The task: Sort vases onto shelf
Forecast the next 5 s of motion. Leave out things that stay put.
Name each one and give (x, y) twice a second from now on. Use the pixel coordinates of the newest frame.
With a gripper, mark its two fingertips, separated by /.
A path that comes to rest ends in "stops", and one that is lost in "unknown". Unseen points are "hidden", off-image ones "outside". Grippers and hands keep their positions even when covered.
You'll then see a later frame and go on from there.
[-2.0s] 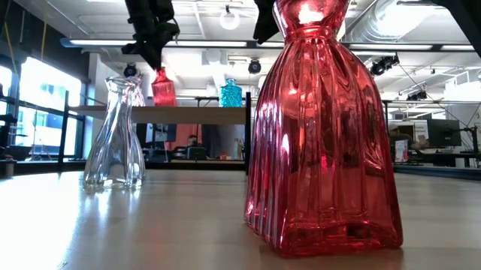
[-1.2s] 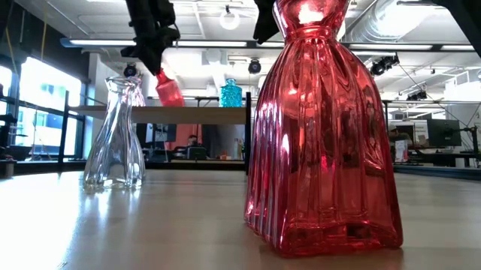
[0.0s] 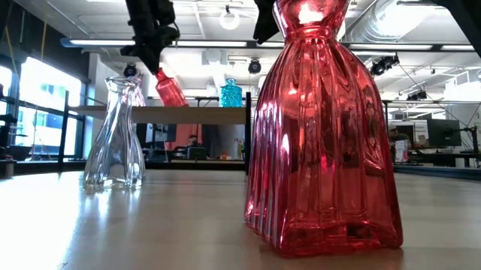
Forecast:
small red ribbed bottle vase: (171, 92) (162, 90) (161, 89) (160, 88) (159, 90) (156, 91) (154, 92) (157, 92) (161, 92) stops
robot's left gripper: (155, 74)/(155, 74) (149, 70)/(149, 70) (149, 63)/(149, 63) (151, 66)/(151, 66) (150, 70)/(150, 70) (150, 70)/(151, 70) (151, 70)/(153, 70) (156, 74)/(157, 74) (159, 74)/(160, 74) stops

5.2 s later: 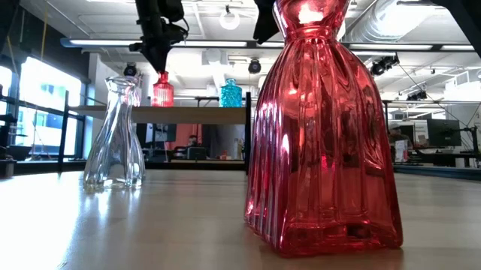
robot's left gripper: (160, 74)/(162, 73) (159, 73)/(163, 72) (154, 58)/(158, 57) (159, 44)/(162, 41) (169, 21)/(169, 16) (137, 26)/(137, 19) (128, 35)/(130, 29) (123, 58)/(126, 52) (115, 82)/(118, 77) (117, 87)/(120, 83) (117, 95)/(120, 91)

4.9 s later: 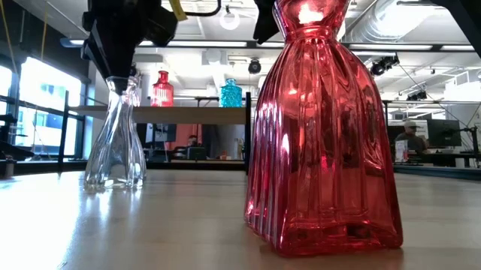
clear tapered glass vase: (117, 136) (116, 135) (122, 127) (147, 85) (163, 63) (174, 69) (187, 76) (191, 82) (193, 87) stops
robot's left gripper: (117, 95)/(120, 91) (118, 93)/(118, 92) (125, 82)/(125, 82) (151, 42)/(151, 42) (155, 34)/(155, 34) (165, 43)/(165, 43) (179, 51)/(179, 50) (183, 58)/(184, 58) (185, 65)/(185, 65) stops

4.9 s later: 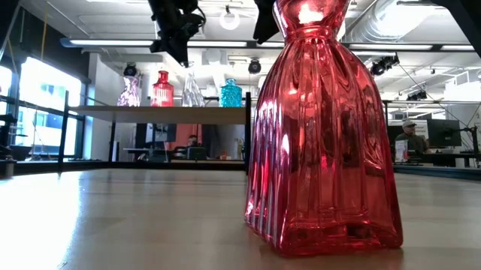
robot's left gripper: (185, 66)/(186, 66) (186, 67)/(186, 67) (187, 70)/(187, 70) (188, 70)/(189, 70) (190, 71)/(191, 70) (195, 75)/(197, 74) (193, 76)/(194, 76) (194, 76)/(196, 76) (192, 74)/(196, 72) (183, 56)/(187, 53) (161, 36)/(164, 33)

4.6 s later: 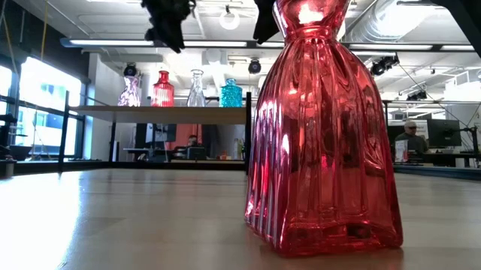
robot's left gripper: (178, 52)/(181, 48) (160, 32)/(162, 28) (164, 9)/(165, 2) outside outside outside outside stops
robot's right gripper: (255, 39)/(258, 43) (255, 39)/(258, 43) (248, 35)/(251, 39) (240, 29)/(243, 33) (277, 38)/(280, 42) (275, 21)/(279, 26) (286, 37)/(291, 42) (312, 92)/(316, 95) (319, 117)/(323, 119) (308, 119)/(312, 121) (307, 119)/(311, 121)

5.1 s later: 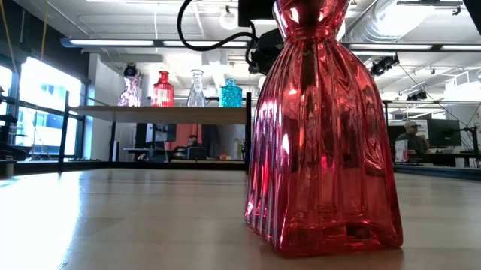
clear round textured vase: hidden hidden hidden hidden hidden hidden hidden (241, 62) (227, 50) (212, 38) (205, 31)
robot's right gripper: (307, 119)/(311, 121) (308, 120)/(312, 121) (310, 122)/(314, 123) (313, 131)/(317, 132) (316, 133)/(316, 133) (321, 132)/(321, 132) (318, 114)/(318, 114) (259, 50)/(259, 50) (241, 31)/(241, 31) (226, 26)/(226, 26) (217, 15)/(217, 15)

